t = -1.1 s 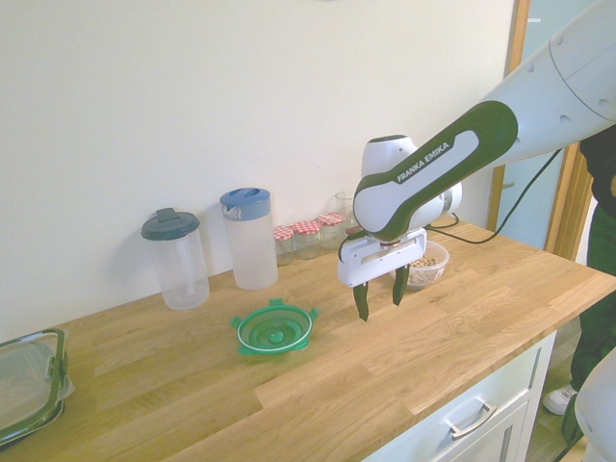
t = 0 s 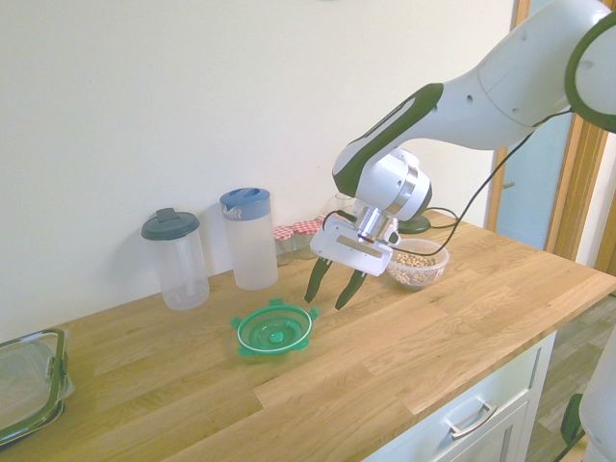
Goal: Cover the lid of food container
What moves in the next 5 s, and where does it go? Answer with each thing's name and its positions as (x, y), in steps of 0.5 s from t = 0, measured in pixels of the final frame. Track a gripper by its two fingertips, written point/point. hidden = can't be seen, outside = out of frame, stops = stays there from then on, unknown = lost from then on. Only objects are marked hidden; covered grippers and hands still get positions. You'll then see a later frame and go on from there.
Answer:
green round container lid: (275, 329) (275, 329) (275, 329) (271, 330) (265, 332) (258, 334) (261, 323) (299, 280) (354, 224) (408, 172) (428, 181)
robot gripper: (308, 302)/(338, 309) (293, 305)/(326, 315) (278, 309)/(314, 320) (273, 312)/(304, 323) (276, 317)/(296, 324) (279, 321)/(288, 325) (283, 309)/(289, 312) (316, 262)/(323, 264) (363, 203)/(369, 202) (408, 148)/(413, 145) (418, 166)/(422, 162)

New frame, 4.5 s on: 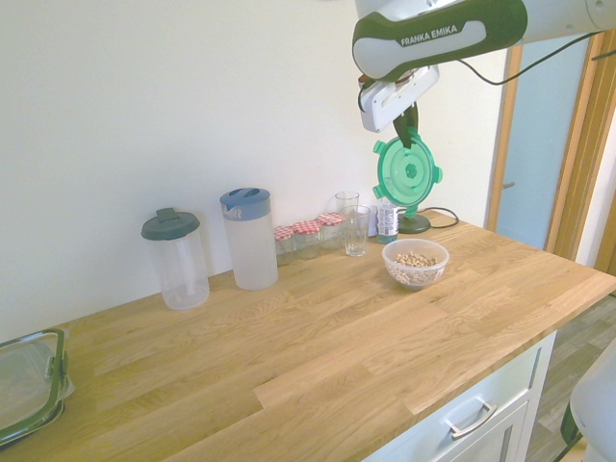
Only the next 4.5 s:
green round container lid: (407, 171) (426, 180) (446, 190) (441, 213) (433, 221) (428, 226) (426, 230) (424, 234) (418, 240) (415, 246)
robot gripper: (407, 147)/(412, 143) (418, 165)/(421, 161) (428, 183)/(430, 178) (423, 206)/(425, 201) (414, 215)/(416, 211) (409, 221)/(411, 216) (407, 225)/(409, 220) (404, 229)/(406, 224) (398, 235)/(400, 230) (385, 249)/(393, 224)

